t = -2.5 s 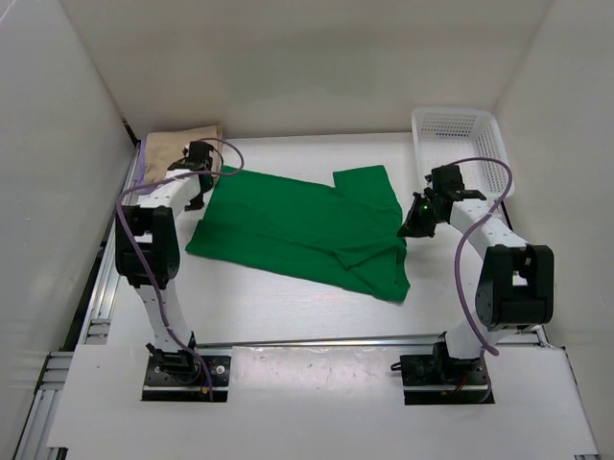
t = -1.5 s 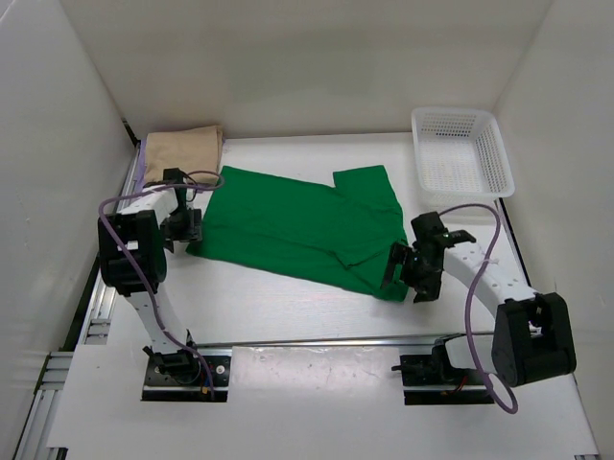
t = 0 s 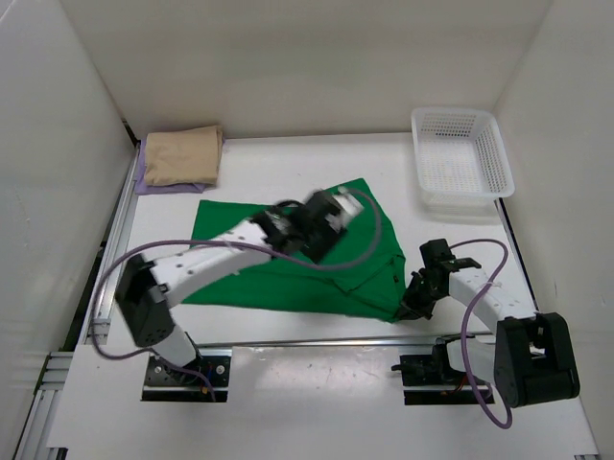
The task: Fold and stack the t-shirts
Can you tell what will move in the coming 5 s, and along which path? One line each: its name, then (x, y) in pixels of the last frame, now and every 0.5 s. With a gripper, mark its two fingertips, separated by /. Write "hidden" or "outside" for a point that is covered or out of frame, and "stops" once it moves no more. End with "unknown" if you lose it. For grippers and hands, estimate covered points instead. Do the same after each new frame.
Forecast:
green t-shirt: (299, 257) (299, 257) (299, 257) (299, 257) (299, 257) (300, 258) (300, 261) (300, 265) (301, 276) stops
robot's left gripper: (308, 237)/(321, 250) (348, 290)/(354, 300) (346, 286)/(349, 291) (332, 262)/(332, 262) (303, 234)/(322, 249) (164, 290)/(193, 288) (171, 300)/(191, 293) (179, 310)/(179, 310) (154, 320)/(178, 314) (161, 221)/(181, 215) (171, 217)/(193, 212)
robot's right gripper: (396, 317)/(396, 317) (393, 318)/(393, 318) (393, 318)/(393, 318) (393, 317)/(393, 317) (393, 318)/(393, 318) (399, 316)/(399, 316) (400, 316)/(400, 316) (406, 316)/(406, 316) (401, 303)/(428, 323) (359, 182)/(384, 192) (347, 190)/(360, 196)

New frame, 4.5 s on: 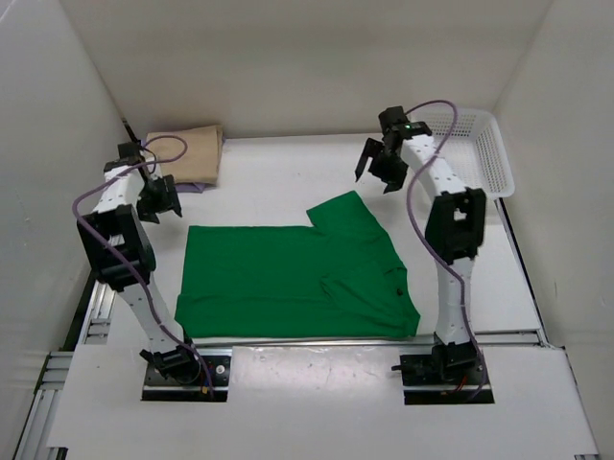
green t-shirt: (301, 276) (301, 276) (301, 276) (301, 277) (301, 278) (296, 289) (298, 294) stops
robot's left gripper: (161, 221)/(181, 215) (171, 217)/(193, 212) (183, 224)/(199, 219) (191, 228)/(205, 225) (196, 229)/(196, 229) (200, 250)/(200, 250) (188, 271)/(188, 271) (186, 269)/(186, 269) (168, 267)/(183, 268) (310, 261)/(322, 275) (339, 285)/(348, 299)
robot's right gripper: (359, 182)/(384, 192) (347, 190)/(360, 196) (348, 199)/(348, 199) (352, 205)/(352, 205) (359, 210)/(359, 210) (386, 252)/(386, 252) (394, 275)/(394, 275) (394, 277)/(394, 277) (394, 293)/(394, 293) (392, 287)/(392, 287) (385, 273)/(385, 273)

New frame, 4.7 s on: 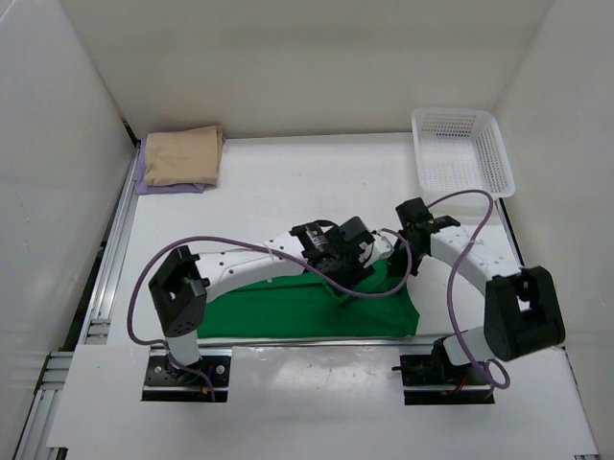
robot's left gripper: (336, 276)/(346, 291) (337, 289)/(346, 304) (334, 300)/(337, 306) (335, 292)/(335, 292) (324, 289)/(324, 289) (321, 300)/(325, 305) (314, 295)/(322, 307) (313, 257)/(324, 266) (313, 265)/(324, 274) (312, 264)/(325, 274) (230, 239)/(253, 248)
robot's right gripper: (389, 275)/(389, 275) (384, 272)/(384, 272) (384, 272)/(384, 272) (384, 272)/(384, 272) (387, 289)/(387, 289) (387, 302)/(390, 304) (391, 283)/(391, 283) (370, 289)/(370, 289) (373, 307)/(373, 307) (382, 320)/(382, 320) (384, 277)/(384, 277)

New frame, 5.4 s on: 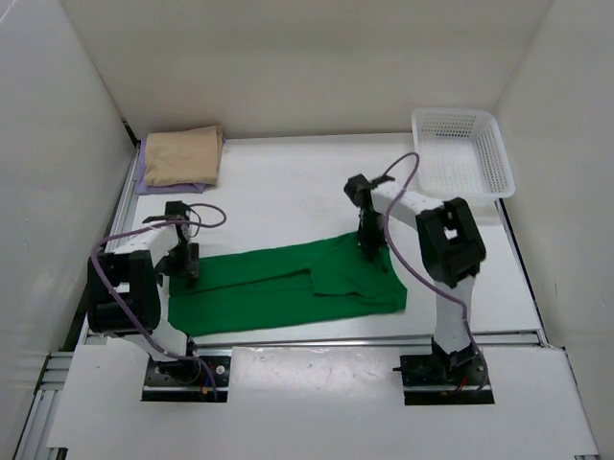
green t-shirt: (290, 285) (272, 248) (272, 241) (273, 234) (274, 227) (274, 226) (275, 227) (283, 235) (290, 241) stops
robot's left gripper: (163, 284)/(187, 284) (149, 275)/(176, 269) (156, 275)/(183, 268) (159, 275)/(186, 268) (174, 261)/(204, 256) (137, 251)/(173, 243) (133, 272)/(171, 263) (135, 282)/(173, 274) (200, 264)/(227, 266) (234, 310)/(255, 318) (245, 324)/(262, 326)
robot's right gripper: (371, 258)/(371, 258) (342, 176)/(346, 178) (342, 199)/(355, 210) (337, 190)/(337, 190) (326, 151)/(343, 170) (305, 234)/(333, 239) (277, 307)/(291, 313) (278, 311)/(278, 311) (314, 322)/(329, 326) (327, 328)/(339, 329) (328, 330)/(340, 330)

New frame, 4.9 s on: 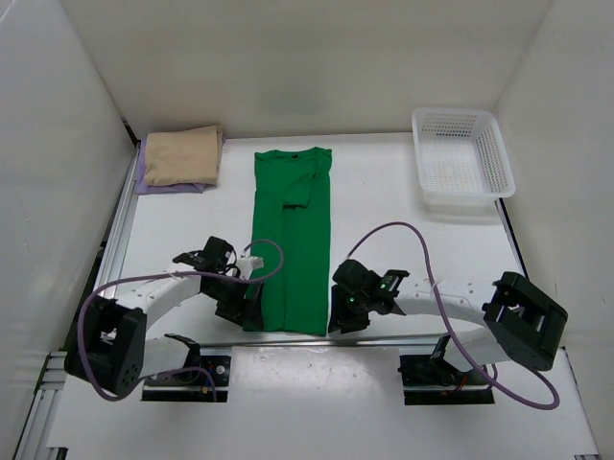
green t-shirt: (290, 241) (290, 241) (289, 232) (288, 210) (288, 204) stops
robot's left gripper: (245, 323)/(263, 327) (250, 328)/(253, 328) (249, 312)/(249, 312) (250, 221)/(250, 221) (254, 213)/(255, 213) (239, 194)/(249, 194) (278, 229)/(281, 229) (264, 199)/(277, 203) (229, 216)/(246, 217) (244, 249)/(261, 248) (254, 250)/(254, 250)
robot's right gripper: (329, 329)/(340, 330) (320, 329)/(333, 329) (322, 306)/(322, 306) (318, 223)/(318, 223) (321, 214)/(321, 214) (333, 200)/(337, 201) (303, 223)/(303, 223) (311, 226)/(311, 226) (313, 207)/(331, 214) (316, 254)/(332, 261) (317, 259)/(317, 259)

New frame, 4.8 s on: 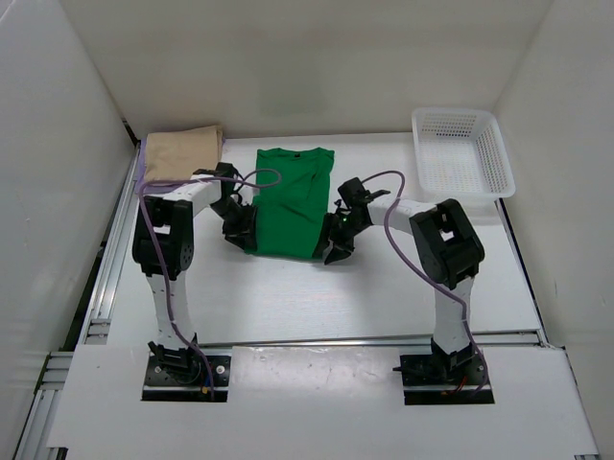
green t-shirt: (290, 203) (289, 206) (281, 257) (278, 260) (277, 254) (280, 247) (282, 243) (275, 234) (269, 228) stops
robot's left gripper: (249, 250)/(257, 249) (251, 254)/(252, 254) (235, 299)/(235, 299) (227, 279)/(227, 279) (239, 235)/(240, 235) (251, 223)/(252, 223) (229, 186)/(246, 186) (270, 221)/(282, 222) (243, 212)/(260, 212) (207, 203)/(234, 202) (224, 239)/(243, 234)
robot's right gripper: (313, 256)/(324, 262) (318, 257)/(318, 257) (319, 301)/(319, 301) (311, 292)/(311, 292) (317, 254)/(317, 254) (324, 238)/(324, 238) (330, 213)/(338, 218) (315, 237)/(315, 237) (319, 214)/(319, 214) (308, 217)/(319, 222) (296, 236)/(307, 241)

